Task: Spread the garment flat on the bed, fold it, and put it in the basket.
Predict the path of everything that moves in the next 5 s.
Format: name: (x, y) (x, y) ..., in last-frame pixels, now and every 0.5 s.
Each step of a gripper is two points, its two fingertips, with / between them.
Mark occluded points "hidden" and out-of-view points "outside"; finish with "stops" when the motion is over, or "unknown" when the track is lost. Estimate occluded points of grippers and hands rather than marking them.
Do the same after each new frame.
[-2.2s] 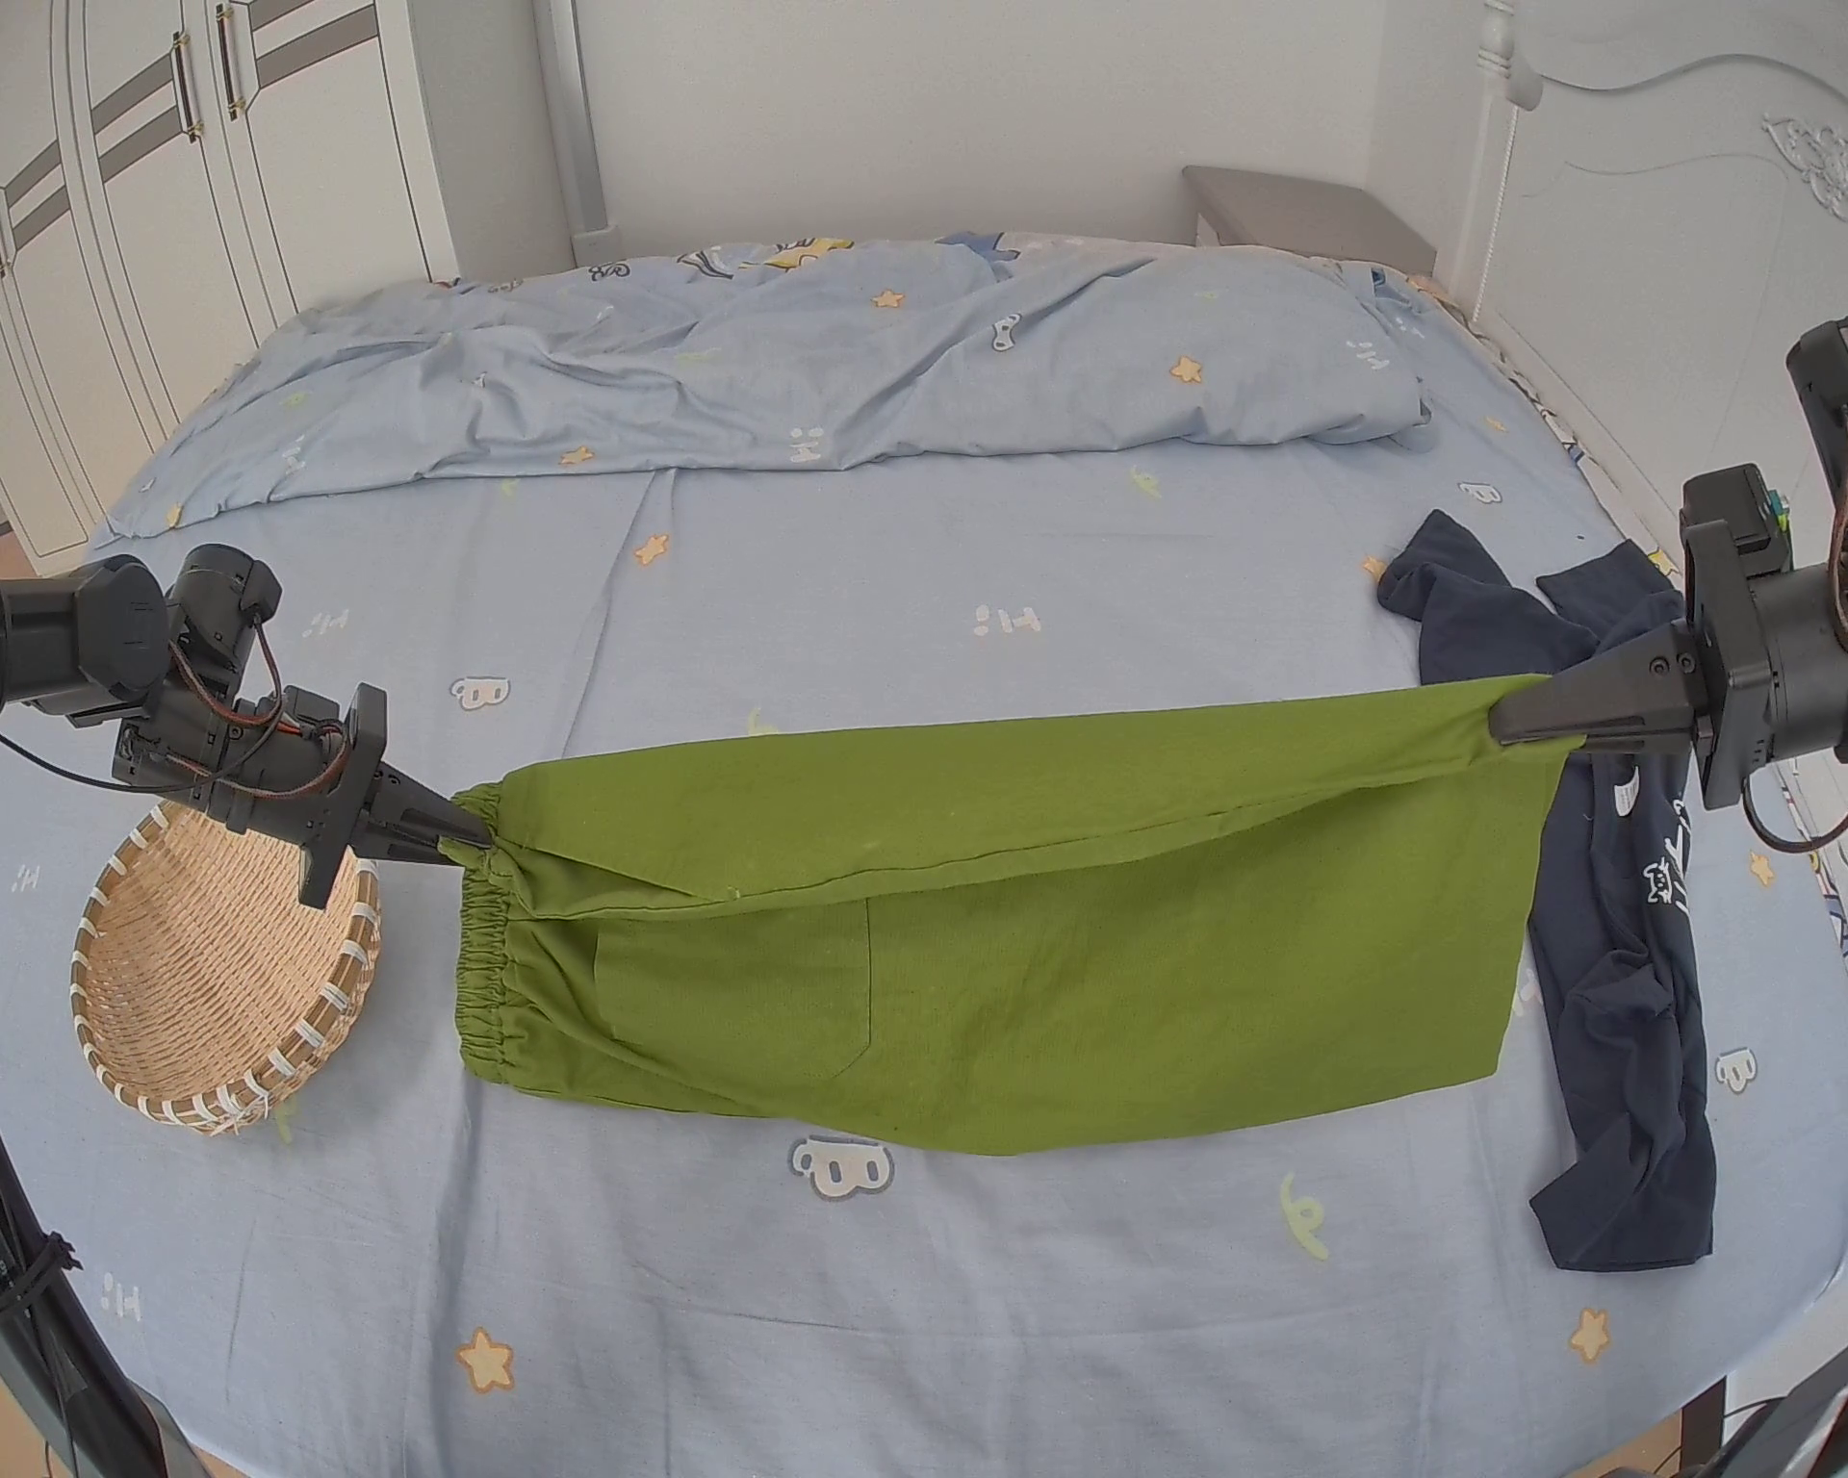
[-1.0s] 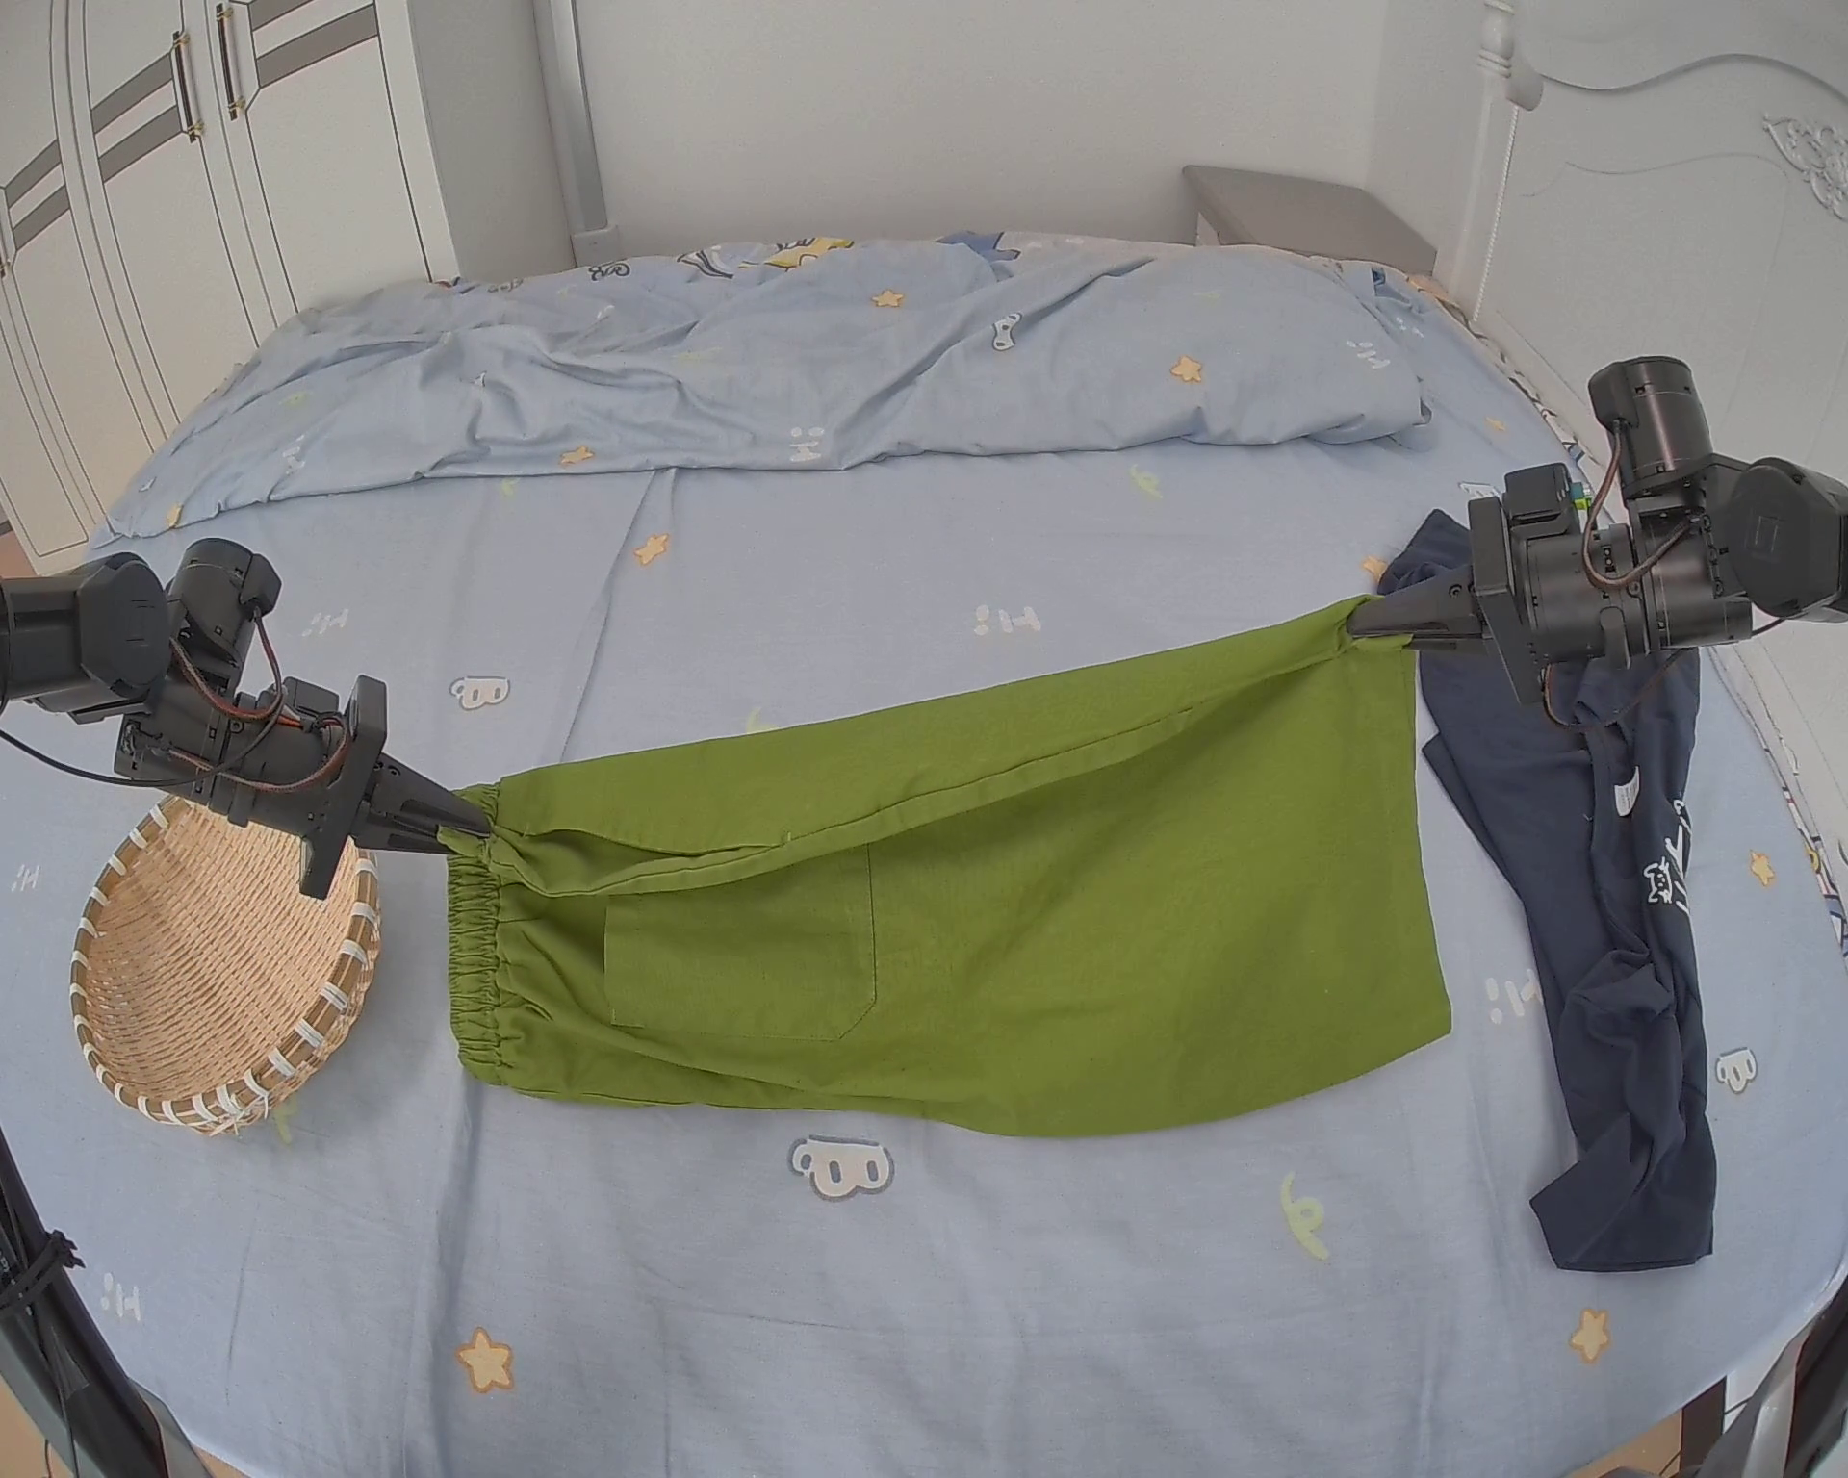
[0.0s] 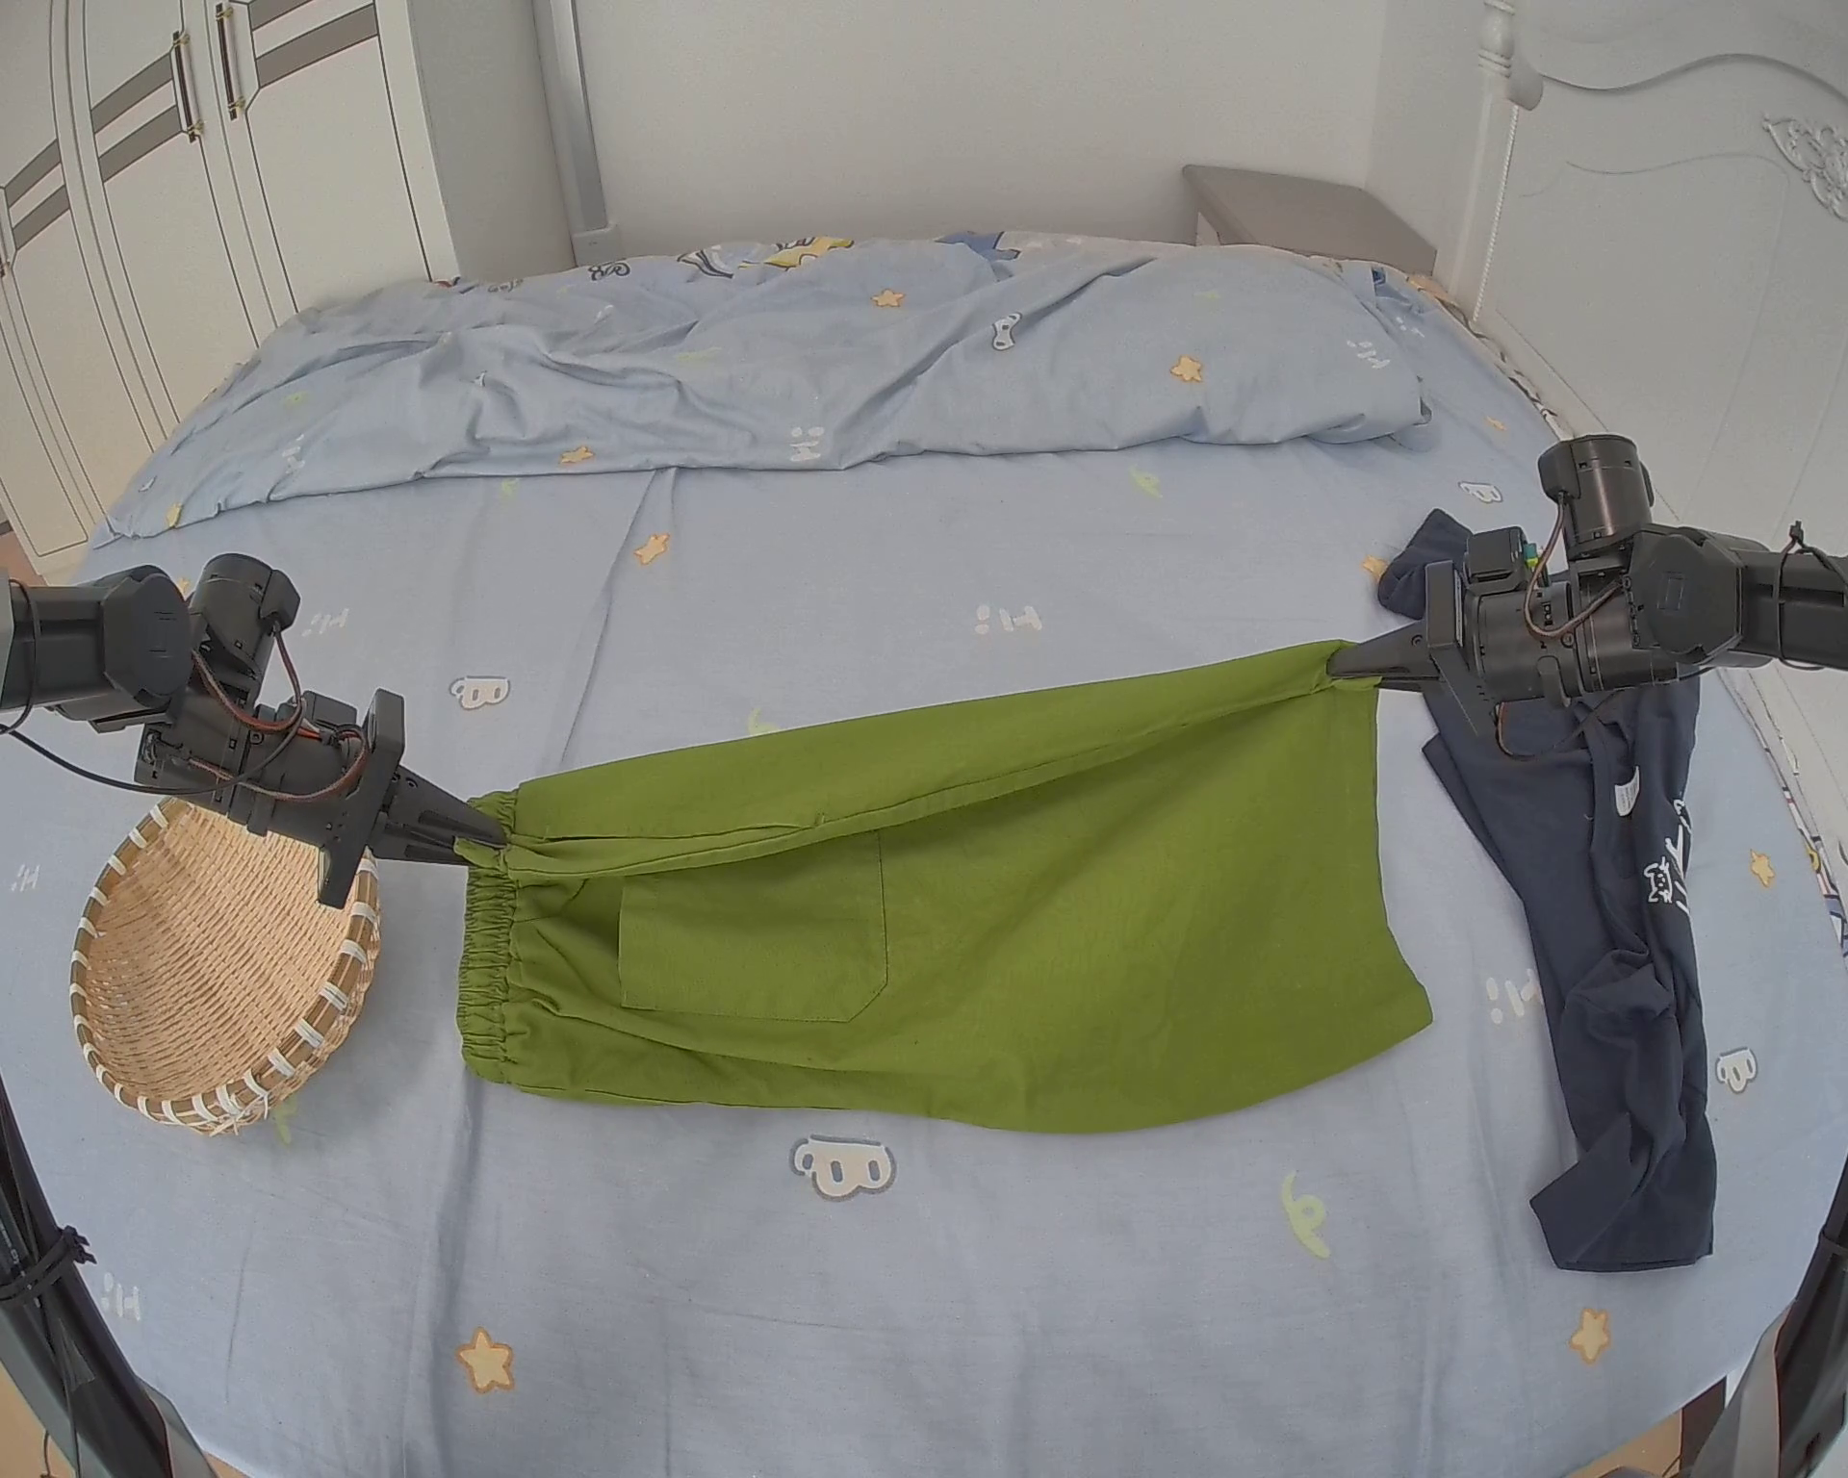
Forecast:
robot's left gripper: (483, 844)/(489, 831) (488, 850)/(495, 837) (497, 863)/(504, 850) (477, 911)/(541, 790) (495, 864)/(554, 732) (517, 784)/(552, 644) (502, 845)/(544, 712) (483, 937)/(542, 843) (498, 950)/(562, 887) (518, 977)/(585, 929) (556, 965)/(583, 937)
robot's right gripper: (1336, 671)/(1340, 676) (1313, 679)/(1318, 684) (1304, 697)/(1309, 702) (1266, 692)/(1328, 756) (1283, 755)/(1341, 822) (1318, 757)/(1367, 824) stops

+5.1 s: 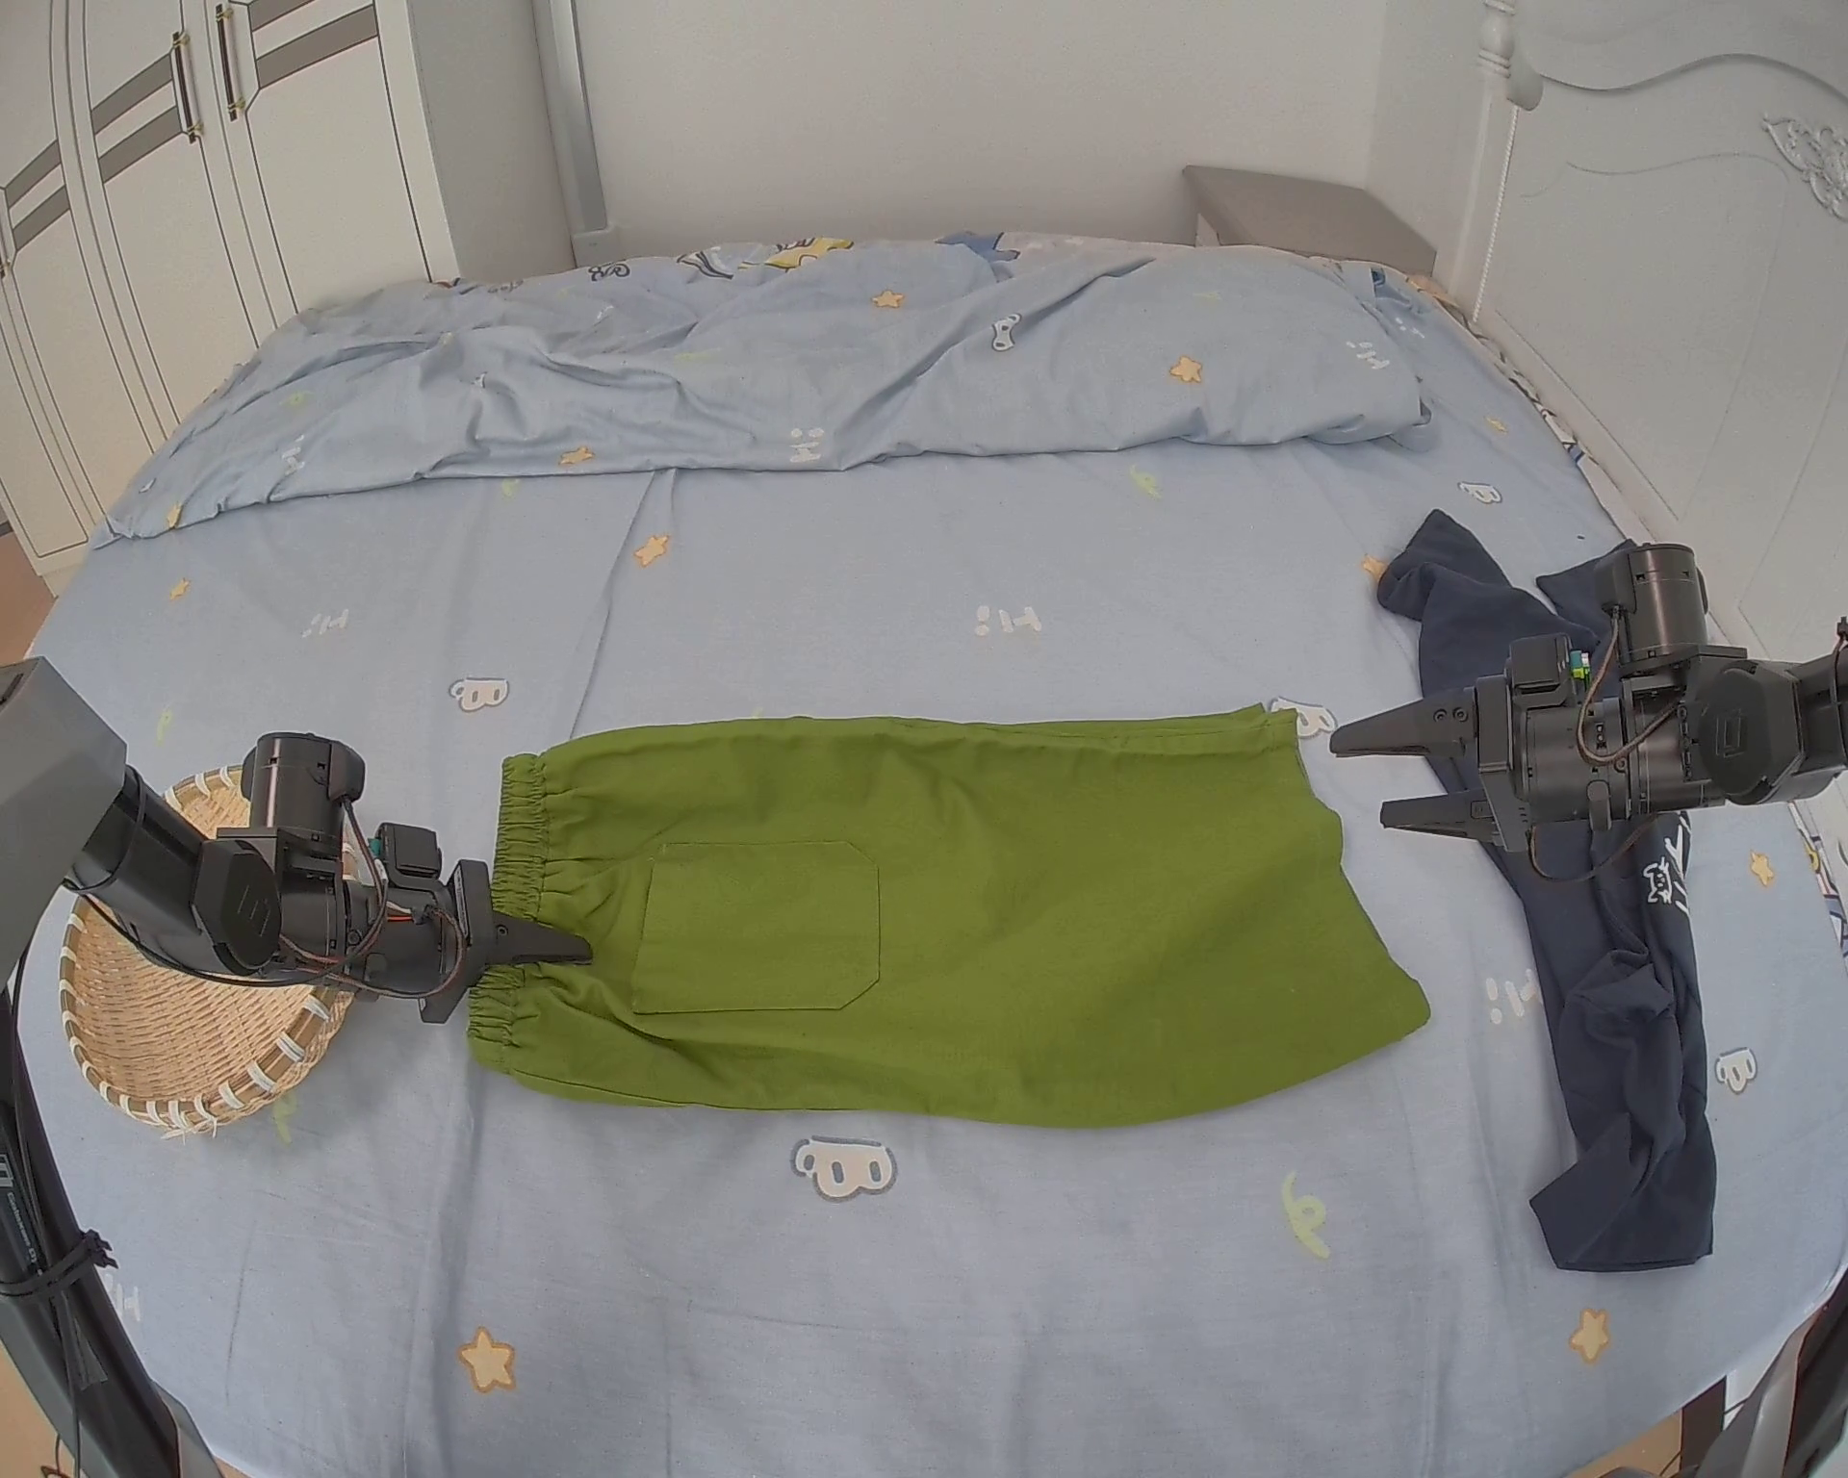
green shorts: (941, 915) (924, 909) (924, 909) (924, 910) (924, 915) (927, 918) (935, 970) (938, 1114) (922, 1210) (879, 1223) (811, 1220)
robot's left gripper: (566, 953)/(575, 942) (539, 919)/(546, 907) (538, 918)/(546, 906) (541, 919)/(548, 907) (540, 918)/(547, 906) (538, 921)/(545, 909) (516, 967)/(524, 952) (493, 1137)/(502, 1126) (471, 1226)/(479, 1217) (455, 1242)/(463, 1234) (344, 1206)/(358, 1202)
robot's right gripper: (1328, 748)/(1376, 816) (1315, 780)/(1371, 845) (1280, 865)/(1339, 912) (1253, 943)/(1312, 971) (1277, 945)/(1303, 965) (1304, 947)/(1307, 951) (1357, 964)/(1360, 969) (1374, 1138)/(1376, 1142) (1378, 1226)/(1381, 1229) (1364, 1220)/(1396, 1253) (1398, 1115)/(1446, 1119)

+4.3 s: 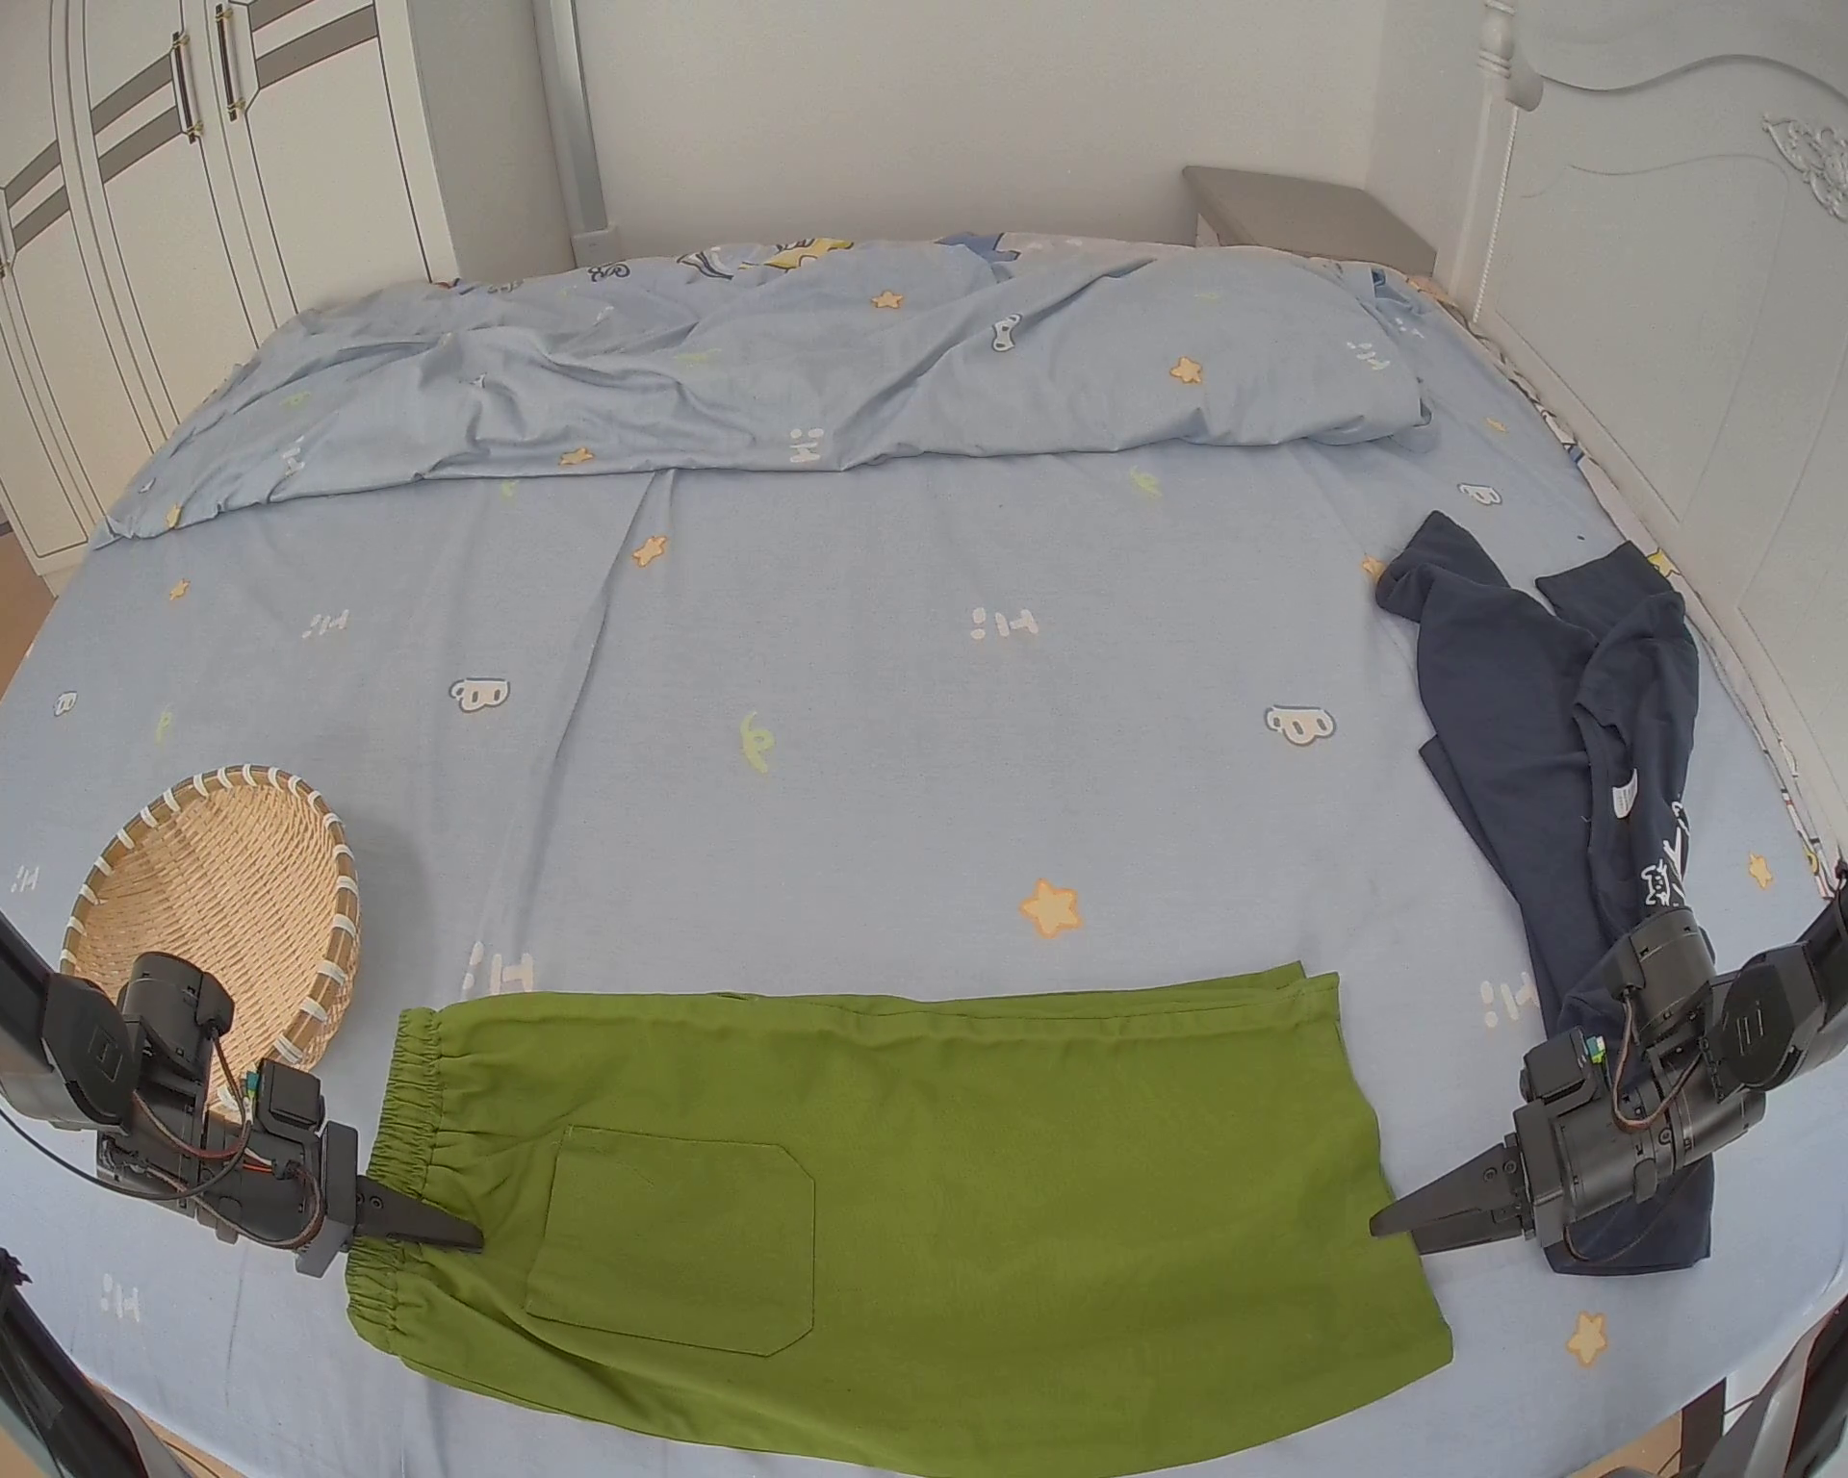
green shorts: (907, 1224) (838, 1221) (770, 1219) (780, 1207) (855, 1211) (948, 1222) (1002, 1233) (1025, 1240) (1042, 1246) stops
robot's left gripper: (460, 1237)/(469, 1229) (396, 1233)/(408, 1228) (294, 1160)/(312, 1158) (348, 1112)/(370, 1113) (565, 1142)/(597, 1147) (838, 1215)/(879, 1222) (995, 1230)/(1038, 1239) (1097, 1267)/(1139, 1276) (1093, 1234)/(1267, 1266) (1102, 1175)/(1336, 1200) (765, 1068)/(918, 999)
robot's right gripper: (1369, 1228)/(1389, 1248) (1379, 1186)/(1419, 1205) (1413, 1042)/(1475, 1030) (1414, 1031)/(1485, 1015) (1413, 1025)/(1483, 1013) (1418, 1009)/(1483, 1005) (1418, 1005)/(1483, 1002) (1416, 1006)/(1481, 1003) (1415, 1006)/(1480, 1003) (1409, 1015)/(1474, 1011) (1322, 1115)/(1388, 1059)

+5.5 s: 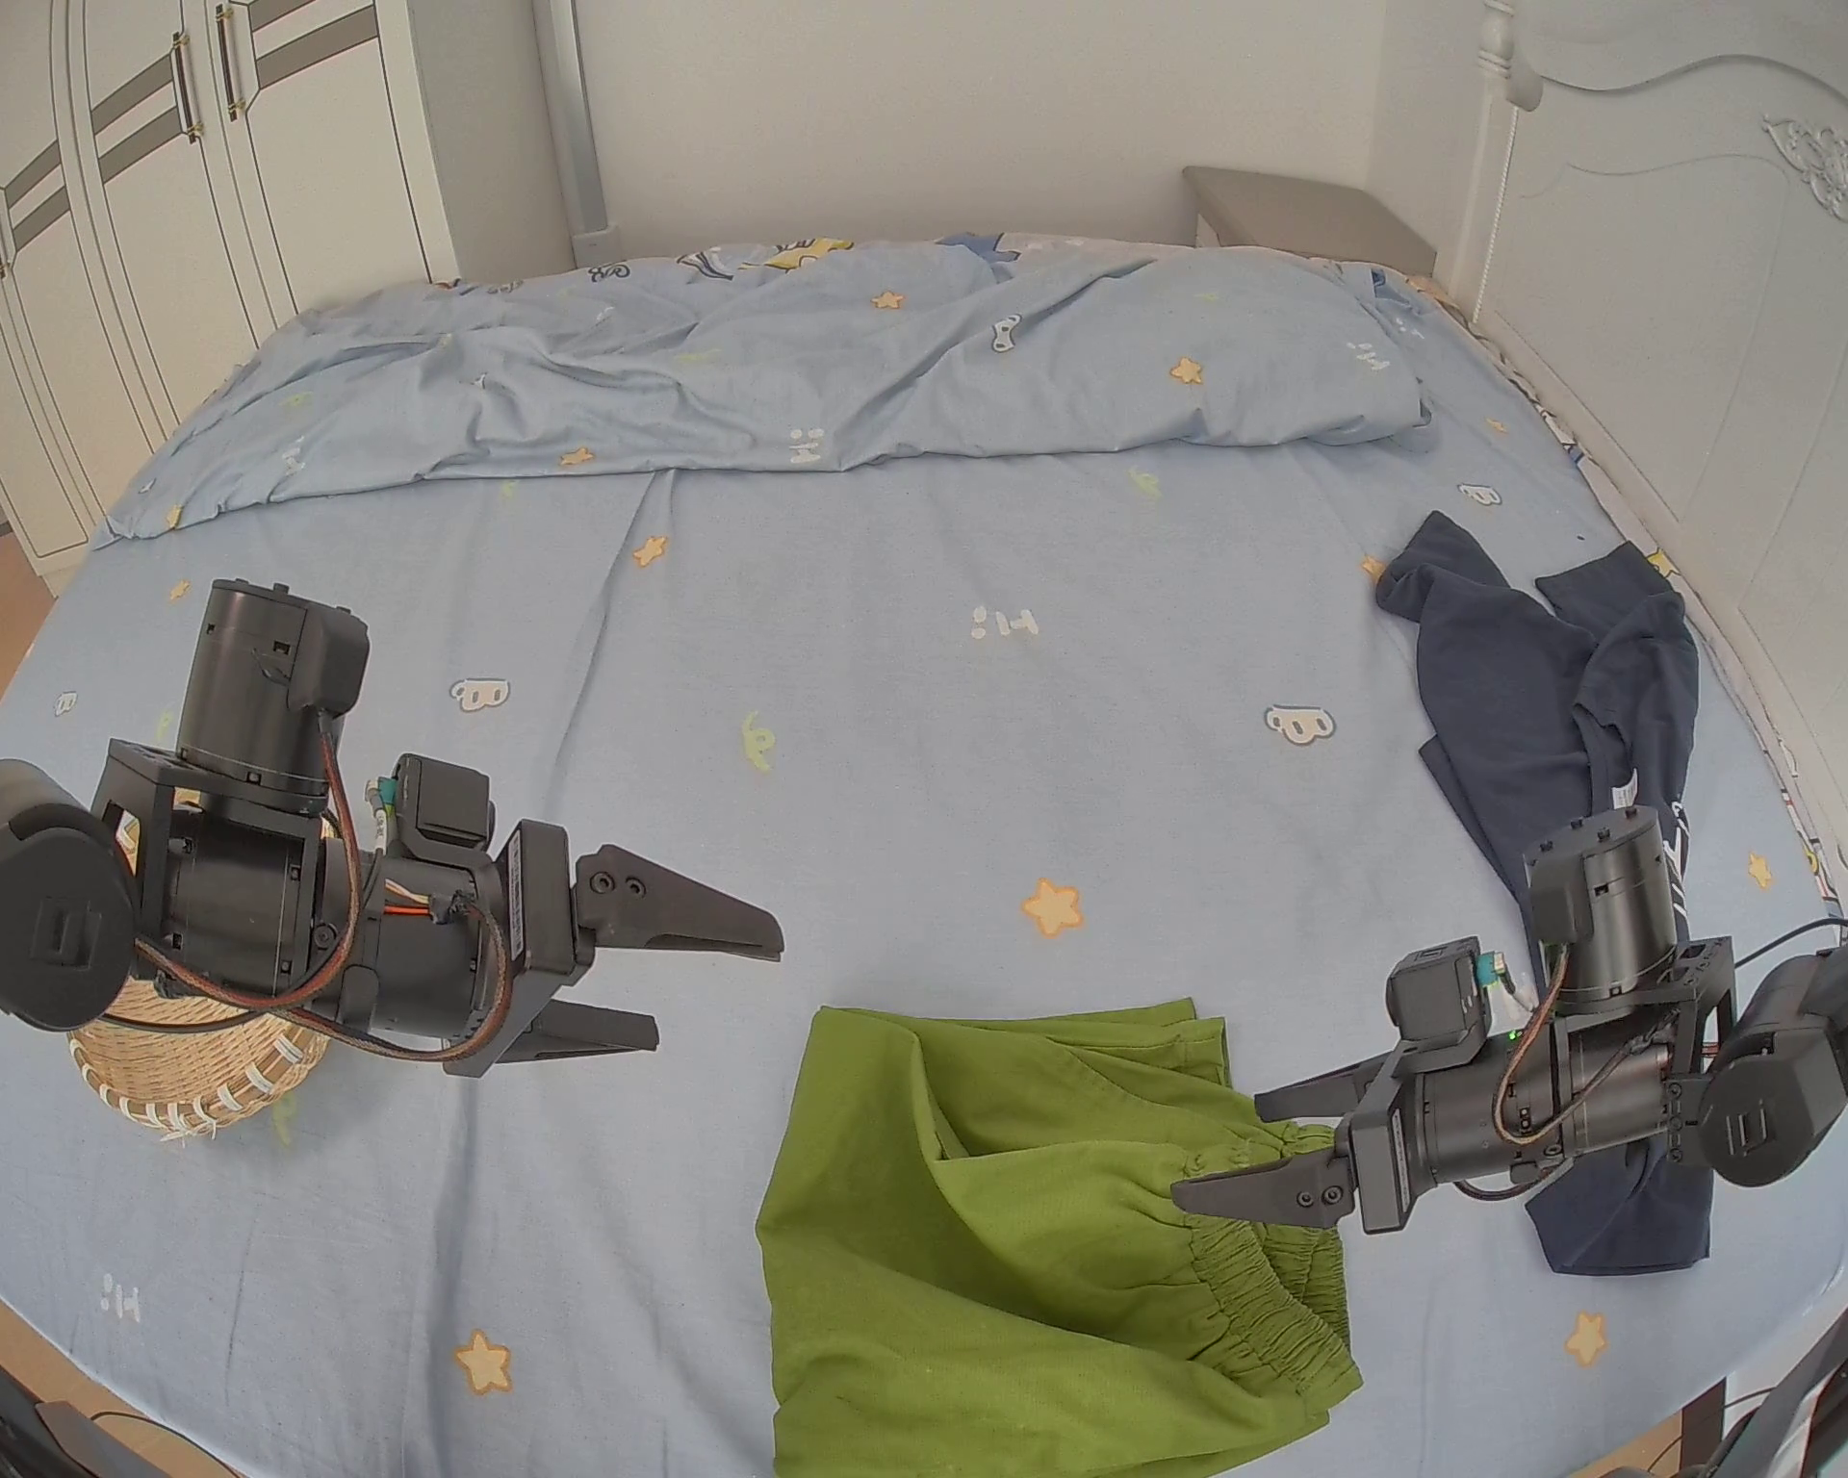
green shorts: (1045, 1253) (1045, 1253) (1045, 1253) (1064, 1245) (1066, 1246) (1063, 1250) (1063, 1250) (1063, 1250) (1063, 1250) (970, 1236) (878, 1221)
robot's left gripper: (649, 1019)/(764, 923) (648, 1017)/(762, 921) (647, 1019)/(762, 923) (655, 1041)/(767, 955) (713, 1111)/(815, 1043) (739, 1213)/(836, 1182) (786, 1274)/(891, 1240) (846, 1269)/(969, 1232) (903, 1294)/(1027, 1240) (963, 1276)/(974, 1271) (865, 1258)/(878, 1251)
robot's right gripper: (1170, 1197)/(1249, 1109) (1146, 1209)/(1215, 1136) (1184, 1168)/(1192, 1160) (1306, 1093)/(1314, 1089) (1326, 1133)/(1334, 1130) (1291, 1132)/(1369, 1109) (1353, 1003)/(1413, 1003) (1380, 981)/(1438, 983) (1395, 973)/(1452, 976) stops

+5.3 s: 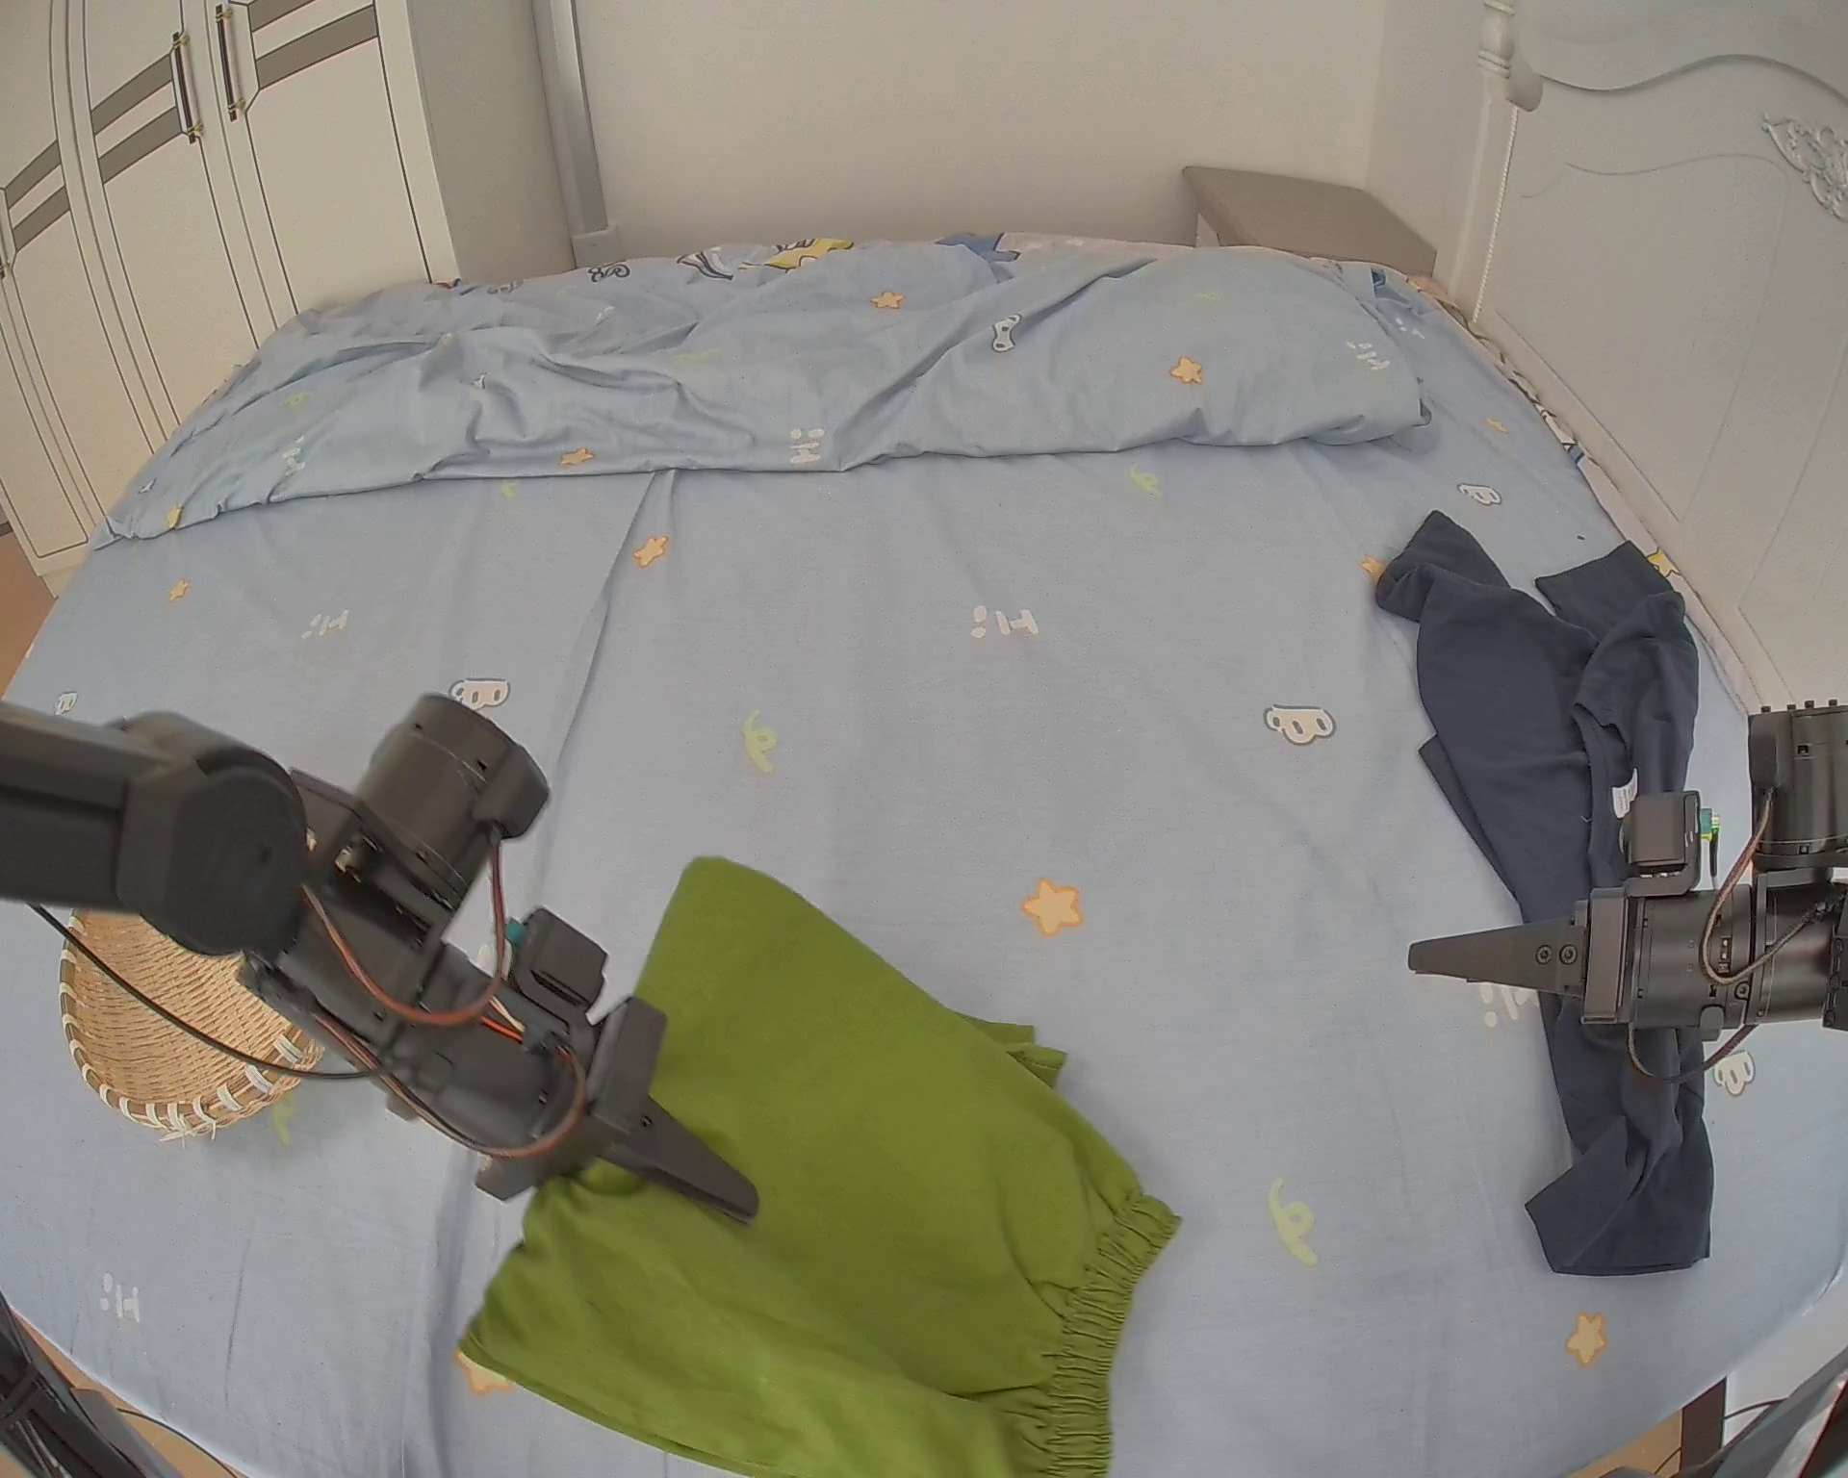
green shorts: (823, 1212) (748, 1119) (685, 1044) (673, 1036) (574, 938) (476, 840) (475, 921) (461, 975) (455, 985) stops
robot's left gripper: (738, 1197)/(751, 1191) (632, 1021)/(643, 1014) (626, 1008)/(637, 1001) (621, 1007)/(632, 1000) (547, 974)/(556, 973) (401, 757)/(407, 754) (336, 849)/(342, 843) (341, 970)/(348, 961) (324, 1021)/(371, 980) (247, 999)/(342, 913) (120, 928)/(223, 837)
robot's right gripper: (1405, 963)/(1457, 968) (1411, 961)/(1461, 965) (1411, 959)/(1461, 963) (1408, 965)/(1458, 968) (1413, 960)/(1462, 964) (1418, 953)/(1467, 957) (1420, 954)/(1467, 958) (1407, 977)/(1454, 974) (1404, 982)/(1452, 978) (1405, 980)/(1452, 976) (1432, 1007)/(1478, 988)

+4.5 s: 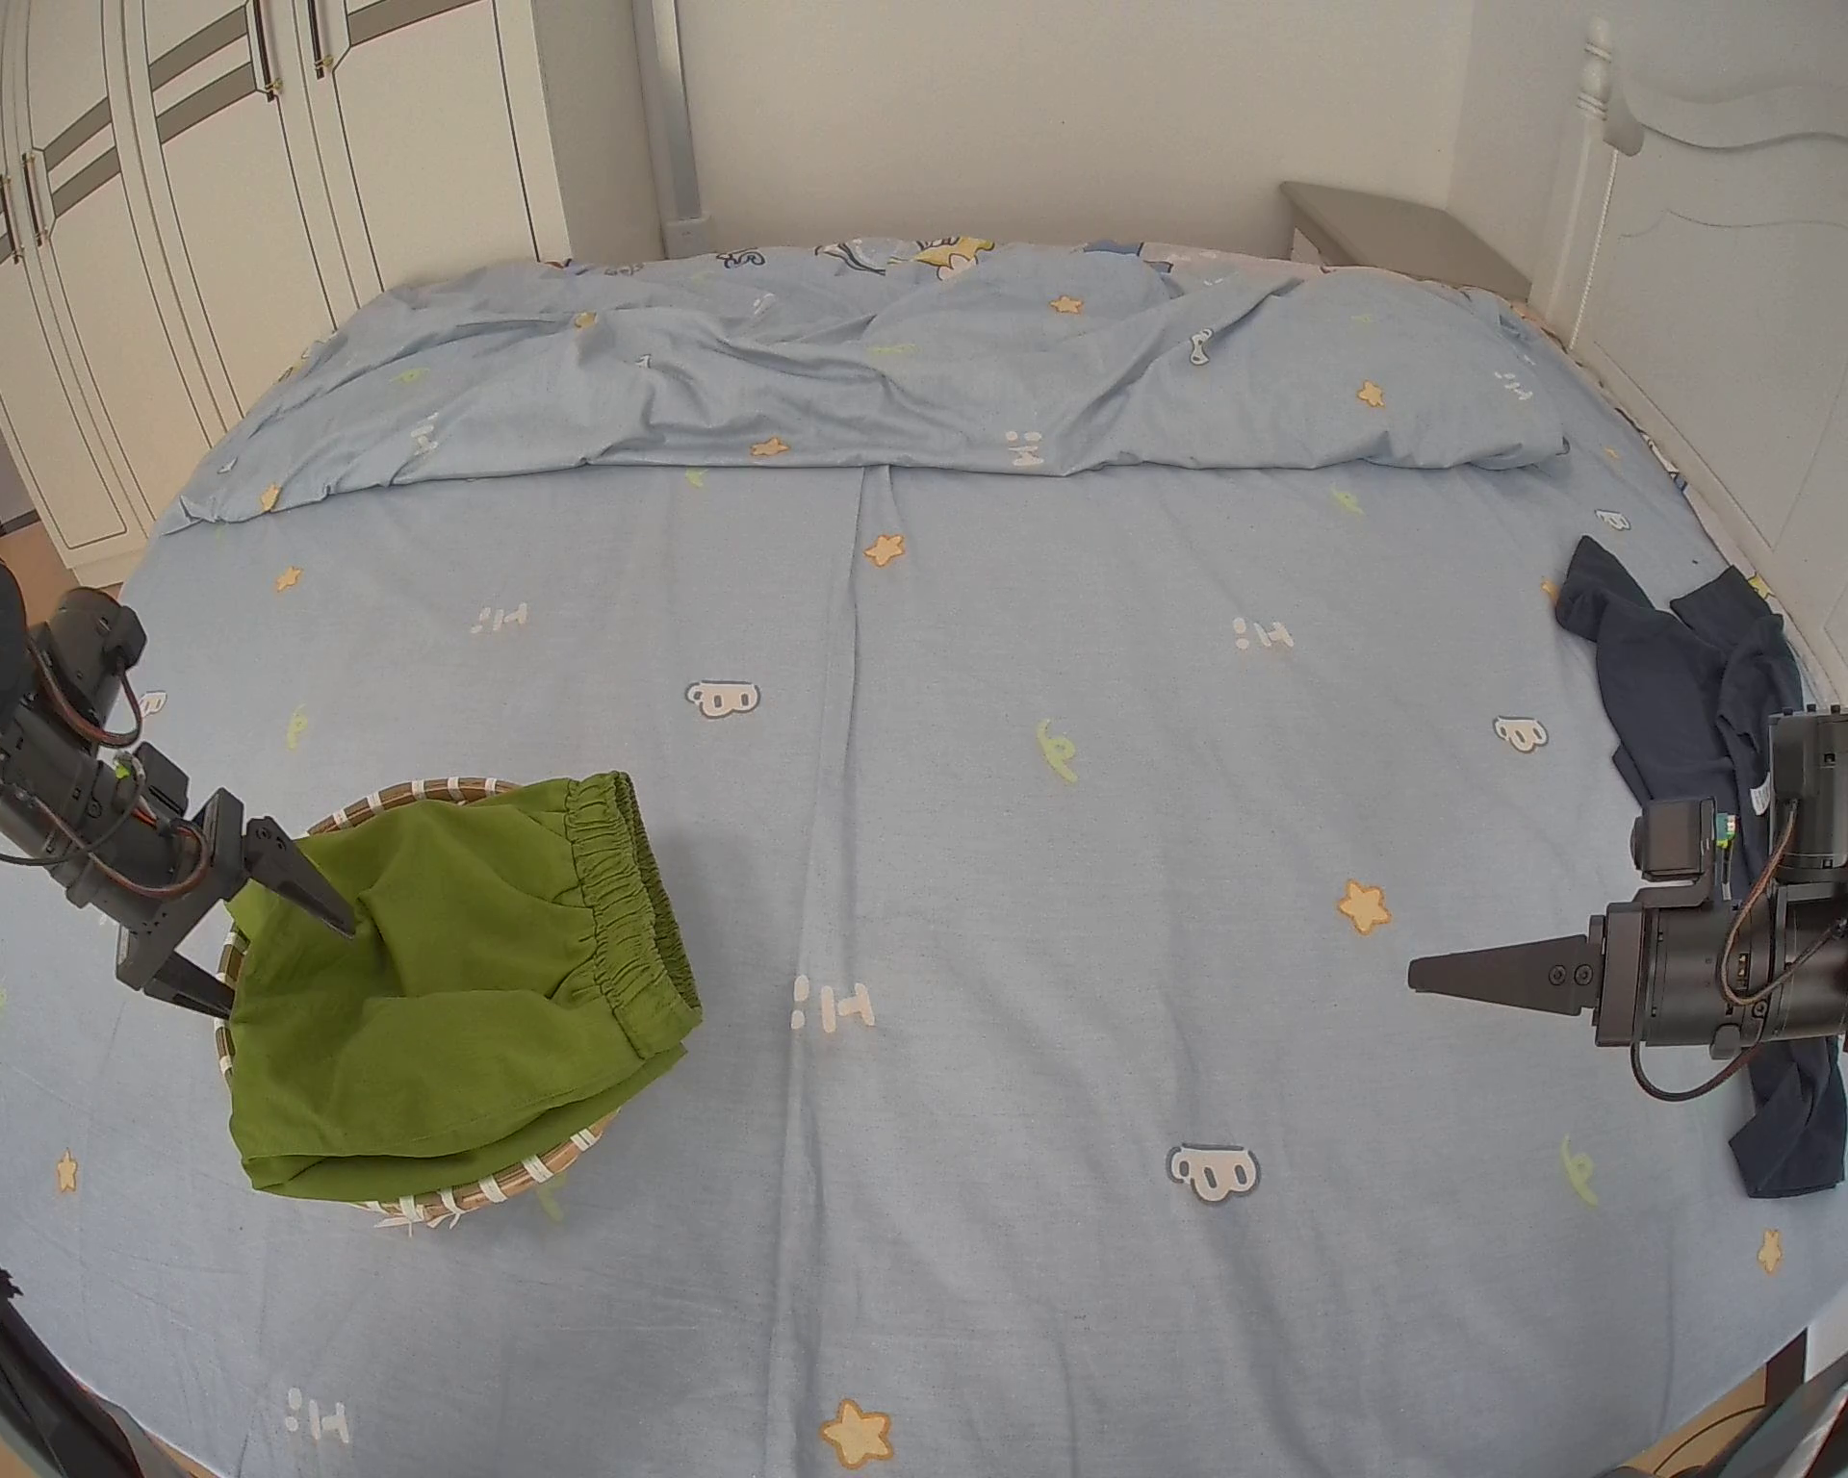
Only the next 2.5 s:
robot's left gripper: (247, 999)/(342, 913) (120, 928)/(223, 837) (72, 1153)/(137, 1122) (137, 1320)/(220, 1364) (21, 1211)/(124, 1240) (86, 1235)/(223, 1319)
robot's right gripper: (1405, 980)/(1452, 976) (1432, 1007)/(1478, 988) (1585, 1234)/(1611, 1132) (1641, 1411)/(1688, 1274) (1732, 1249)/(1820, 1174) (1746, 1231)/(1841, 1170)

